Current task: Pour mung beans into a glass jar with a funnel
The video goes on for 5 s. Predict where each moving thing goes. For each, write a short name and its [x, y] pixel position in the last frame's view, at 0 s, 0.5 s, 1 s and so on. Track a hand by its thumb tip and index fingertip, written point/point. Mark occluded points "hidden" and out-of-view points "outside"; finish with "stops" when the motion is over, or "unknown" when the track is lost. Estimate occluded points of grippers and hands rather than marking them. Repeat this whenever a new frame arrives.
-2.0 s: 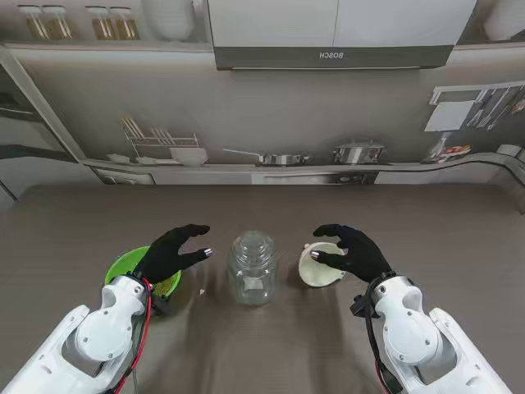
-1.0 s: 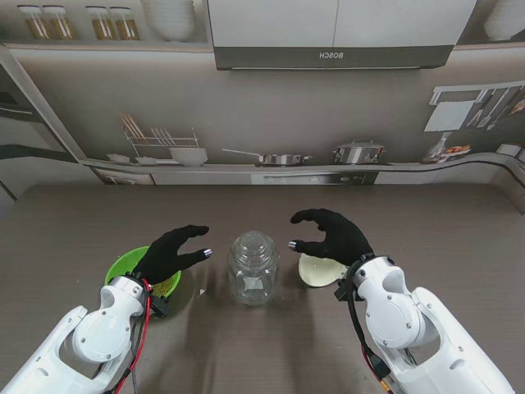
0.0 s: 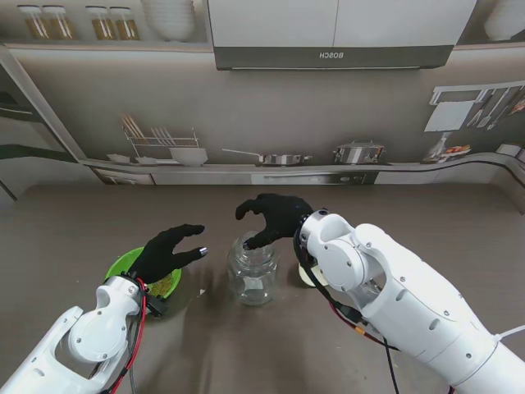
right robot hand: [244, 246]/[238, 218] [247, 254]/[238, 225] [250, 261]/[239, 233] [249, 264]/[238, 237] [250, 263]/[238, 237] [249, 263]/[238, 237] [248, 264]/[238, 237] [246, 264]/[239, 236] [245, 264]/[241, 235] stops

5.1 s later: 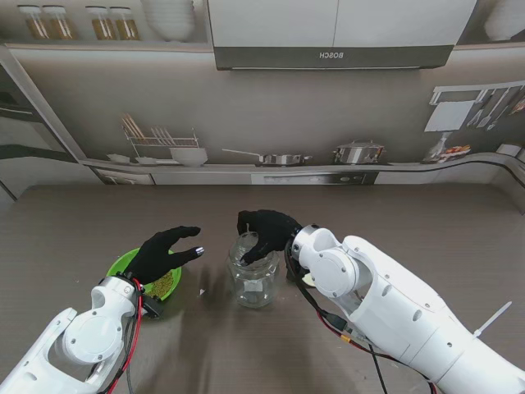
glass jar lid: [252, 250] [252, 250] [250, 248] [254, 235] [296, 226] [354, 236] [390, 259] [398, 279] stops
left robot hand: [203, 250]/[200, 230] [203, 250]/[200, 230] [203, 250]/[200, 231] [203, 251]/[200, 231] [204, 251]/[201, 232] [206, 251]/[203, 232] [208, 252]/[205, 233] [209, 254]/[207, 234] stops
right robot hand: [241, 263]/[242, 233] [239, 261]/[242, 232] [238, 259]/[242, 230] [242, 246]/[248, 217] [284, 236]/[292, 208] [340, 244]/[350, 218] [374, 266]/[387, 242] [383, 286]/[395, 262] [386, 288]/[397, 263] [389, 289]/[396, 264] [391, 291]/[392, 264]

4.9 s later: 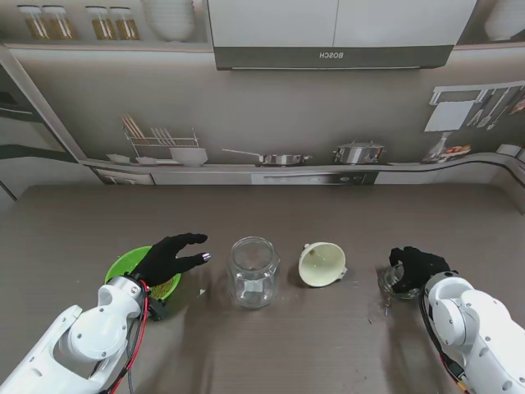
cream plastic funnel: [322, 264] [322, 264] [322, 264] [322, 264] [322, 264] [322, 264] [322, 264] [317, 262] [311, 254] [301, 232] [281, 222]
right robot hand: [391, 290]/[393, 264] [390, 293]/[391, 263] [385, 285]/[386, 254] [363, 264]/[367, 233] [342, 251]/[346, 221] [329, 250]/[332, 222] [320, 253]/[322, 230] [316, 251]/[315, 234] [312, 242]/[312, 227] [305, 221]/[307, 203] [286, 213]/[289, 191]

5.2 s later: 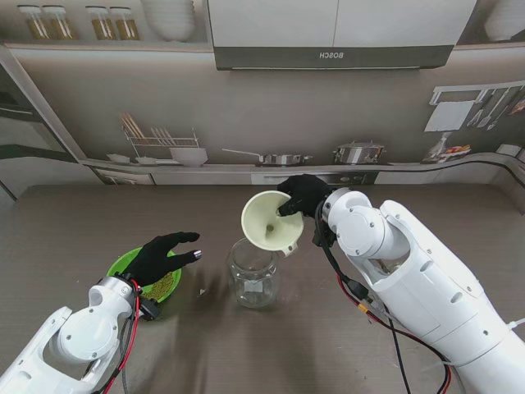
cream plastic funnel: [272, 222] [260, 235] [256, 242] [253, 244] stops
left robot hand: [201, 254]/[199, 236] [201, 253]/[198, 236] [200, 253]/[198, 236] [200, 253]/[198, 236] [200, 253]/[198, 236] [202, 254]/[199, 236] [204, 254]/[202, 237] [205, 253]/[203, 235] [195, 251]/[192, 231] [173, 252]/[170, 229] [151, 252]/[148, 227]
right robot hand: [277, 213]/[280, 190] [265, 224]/[265, 202] [261, 230]/[260, 210] [259, 231]/[259, 213] [258, 227]/[261, 212] [263, 220]/[268, 203] [271, 226]/[275, 205] [274, 242]/[276, 218] [272, 246]/[273, 222] [268, 247]/[269, 222] [265, 248]/[265, 222]

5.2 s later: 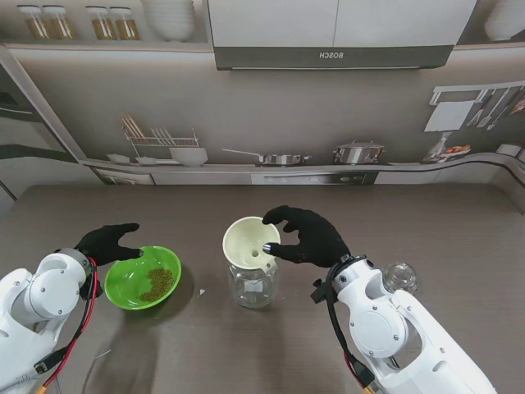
green bowl of mung beans: [143, 277] [143, 277] [143, 277] [143, 277] [143, 279] [144, 280] [145, 281] [148, 281] [151, 278] [153, 277] [156, 274]
left robot hand: [143, 253]/[139, 226] [143, 258]/[138, 232] [145, 262]/[142, 237] [149, 267]/[145, 242] [151, 270]/[146, 247] [147, 271]/[144, 249] [143, 272]/[141, 250] [146, 273]/[143, 250] [147, 272]/[140, 250] [145, 270]/[137, 250] [146, 264]/[137, 246]

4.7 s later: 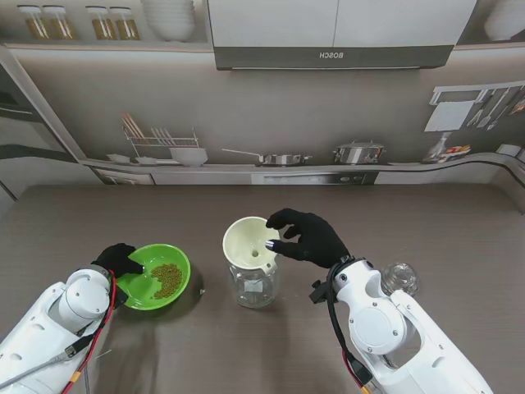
green bowl of mung beans: [153, 277] [158, 273] [162, 266] [163, 262] [163, 252] [160, 234] [163, 219] [175, 204] [197, 195] [213, 195] [229, 195]
left robot hand: [144, 269]/[135, 250] [147, 260]/[138, 243] [149, 254]/[139, 238] [150, 250]/[140, 235] [150, 239]/[140, 224] [147, 220]/[136, 203] [150, 202]/[140, 185] [162, 187]/[153, 167] [184, 176]/[176, 155] [202, 176]/[194, 155] [217, 175]/[210, 154]
right robot hand: [266, 244]/[267, 226] [267, 242]/[269, 223] [268, 241]/[270, 222] [268, 242]/[270, 222] [265, 247]/[268, 223] [254, 254]/[258, 225] [250, 253]/[253, 220] [248, 253]/[252, 219] [248, 252]/[251, 218] [249, 250]/[253, 215] [250, 248]/[254, 213]

